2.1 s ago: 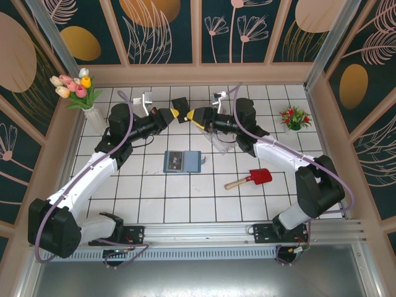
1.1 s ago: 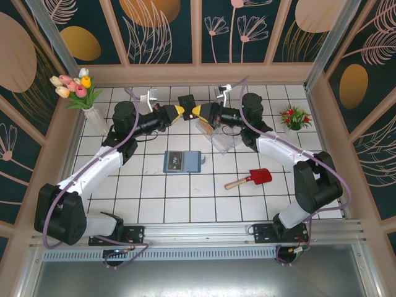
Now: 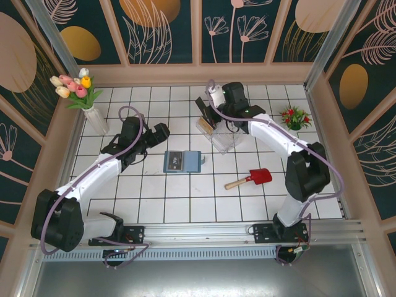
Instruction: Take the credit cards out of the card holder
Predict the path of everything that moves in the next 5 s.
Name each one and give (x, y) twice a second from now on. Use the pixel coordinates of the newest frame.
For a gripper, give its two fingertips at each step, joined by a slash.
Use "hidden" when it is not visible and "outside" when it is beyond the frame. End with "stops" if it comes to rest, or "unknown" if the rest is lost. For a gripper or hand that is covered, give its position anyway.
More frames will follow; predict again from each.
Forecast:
plain black card: (202, 108) (206, 114) (209, 119) (210, 121) (210, 121) hidden hidden (210, 121) stops
robot's left gripper: (148, 137)/(165, 127) (148, 139)/(166, 130) (150, 140)/(168, 132) (151, 140)/(168, 132) (152, 141)/(169, 133) (157, 147)/(168, 143) (162, 158)/(167, 156) (165, 159)/(169, 157) (167, 159)/(171, 157) stops
robot's right gripper: (217, 108)/(217, 107) (220, 115)/(221, 115) (221, 115)/(222, 115) (222, 116)/(224, 115) (220, 117)/(223, 115) (199, 127)/(208, 125) (189, 152)/(197, 152) (186, 152)/(192, 152) (187, 155)/(192, 155) (189, 155)/(192, 156) (190, 156)/(192, 156)

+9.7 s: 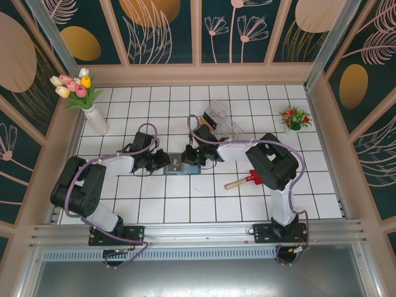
black VIP card: (175, 162) (178, 163) (178, 163) (178, 163) (178, 163) (177, 162) (182, 156) (188, 144) (190, 131) (189, 126) (187, 121)
robot's left gripper: (168, 161)/(170, 160) (167, 161)/(168, 160) (172, 158)/(173, 157) (173, 160)/(174, 159) (173, 160)/(174, 160) (172, 160)/(176, 158) (171, 159)/(177, 157) (168, 149)/(179, 142) (182, 130)/(187, 125) (187, 121)/(187, 121) (184, 115)/(184, 115)
robot's right gripper: (190, 157)/(190, 157) (193, 157)/(193, 157) (193, 157)/(194, 157) (192, 157)/(195, 157) (190, 158)/(194, 158) (191, 157)/(191, 157) (197, 155)/(198, 155) (199, 138)/(200, 138) (201, 122)/(201, 122) (199, 118)/(200, 119) (194, 117)/(195, 118)

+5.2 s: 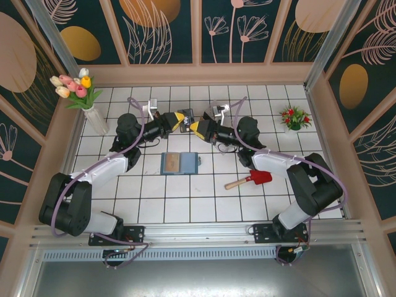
black VIP card: (186, 121) (197, 113) (204, 109) (206, 112) (207, 114) (209, 117) (210, 119) hidden (210, 119) stops
robot's left gripper: (183, 115)/(183, 115) (178, 122)/(181, 113) (153, 132)/(169, 123) (147, 134)/(165, 126) (148, 135)/(166, 128) (148, 136)/(166, 129) (150, 137)/(168, 130) (154, 145)/(170, 138) (163, 157)/(171, 153) stops
robot's right gripper: (196, 117)/(197, 118) (201, 116)/(201, 116) (222, 107)/(222, 107) (222, 113)/(222, 113) (221, 113)/(222, 113) (223, 117)/(224, 117) (222, 118)/(225, 116) (215, 116)/(222, 114) (191, 139)/(199, 138) (191, 150)/(197, 150) (192, 153)/(198, 153)

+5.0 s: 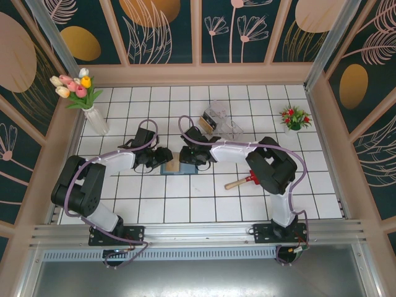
gold card: (172, 163) (172, 163) (172, 162) (174, 161) (177, 161) (180, 162) (183, 162) (186, 162) stops
robot's left gripper: (165, 159)/(171, 156) (166, 159)/(171, 156) (166, 158)/(171, 156) (170, 160)/(174, 157) (181, 159)/(187, 155) (181, 158)/(188, 153) (182, 158)/(187, 154) (178, 157)/(181, 156) (179, 160)/(181, 159) stops
robot's right gripper: (192, 153)/(198, 153) (191, 153)/(198, 153) (191, 153)/(198, 153) (191, 146)/(198, 147) (201, 138)/(209, 140) (203, 137)/(211, 140) (201, 139)/(208, 141) (197, 149)/(201, 149) (196, 151)/(199, 151) stops

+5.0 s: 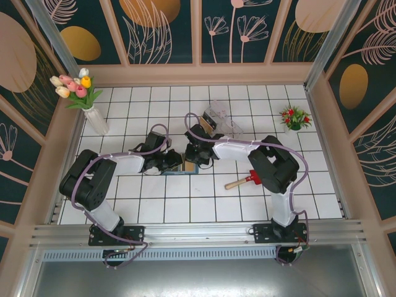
gold card: (189, 162) (189, 162) (189, 162) (189, 162) (189, 162) (188, 162) (187, 161) (180, 157) (179, 142) (177, 127) (179, 121)
robot's left gripper: (181, 161)/(183, 160) (181, 161)/(182, 161) (181, 161)/(181, 161) (180, 161)/(182, 160) (179, 160)/(182, 158) (181, 160)/(183, 159) (181, 160)/(181, 160) (173, 158)/(173, 158) (165, 145)/(166, 144) (170, 127)/(170, 127) (173, 122)/(173, 122)
robot's right gripper: (197, 154)/(201, 154) (200, 154)/(203, 154) (201, 153)/(204, 154) (202, 152)/(206, 153) (201, 155)/(204, 155) (199, 154)/(203, 155) (199, 155)/(203, 155) (199, 154)/(202, 154) (186, 126)/(194, 127) (194, 122)/(203, 126) (189, 114)/(191, 116)

